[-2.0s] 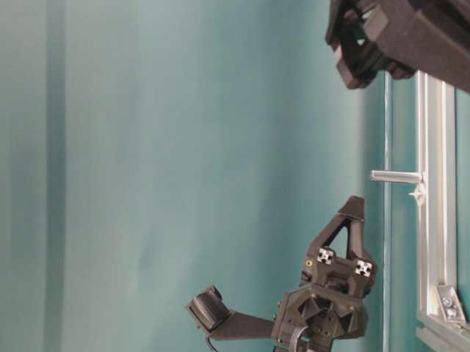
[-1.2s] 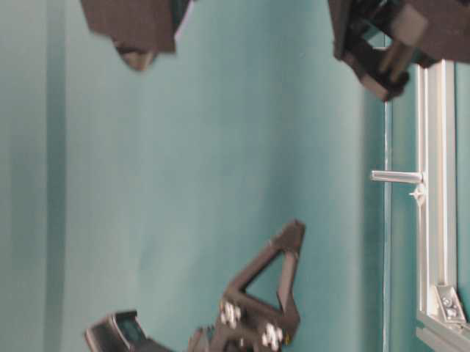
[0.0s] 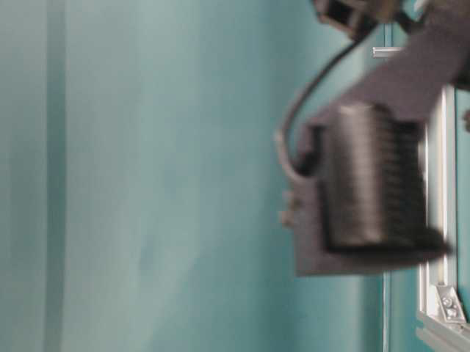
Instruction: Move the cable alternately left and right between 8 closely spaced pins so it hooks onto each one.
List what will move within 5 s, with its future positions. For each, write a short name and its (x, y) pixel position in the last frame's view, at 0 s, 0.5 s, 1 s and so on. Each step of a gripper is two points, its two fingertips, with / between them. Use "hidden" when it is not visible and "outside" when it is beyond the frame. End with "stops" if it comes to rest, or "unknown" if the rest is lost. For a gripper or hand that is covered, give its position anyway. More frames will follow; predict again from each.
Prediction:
robot's right gripper: outside outside outside outside outside outside outside outside outside outside (456, 0)/outside

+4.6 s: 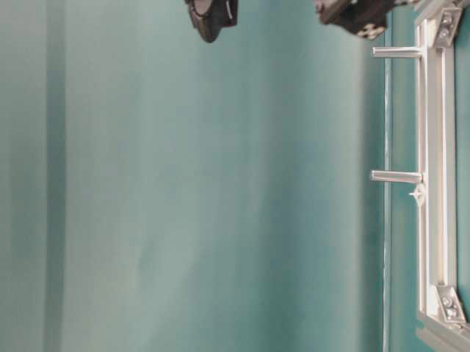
white cable: hidden hidden (464, 72) (466, 96) hidden hidden hidden hidden hidden hidden hidden
robot's right gripper: outside (452, 10)/outside (449, 85)/(452, 63) (450, 130)/(454, 106) outside outside outside outside outside outside outside

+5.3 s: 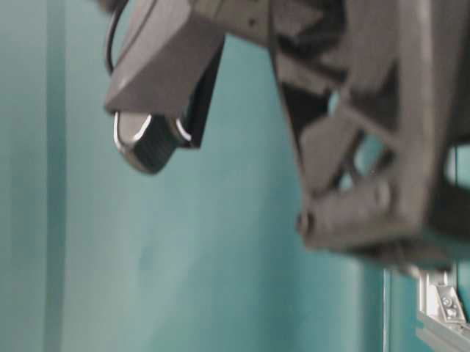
robot's right gripper: outside outside outside outside outside outside outside (461, 261)/(464, 232) (443, 276)/(448, 250) (453, 316)/(458, 290) outside/(456, 330)

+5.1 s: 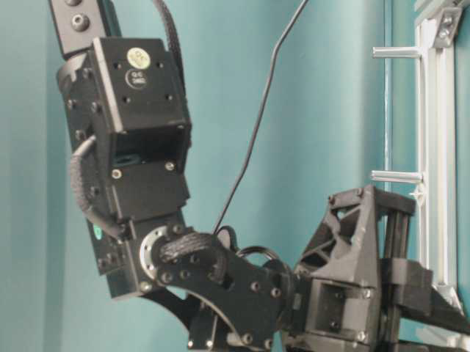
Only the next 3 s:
robot's right gripper: outside/(454, 333) outside outside outside outside outside outside

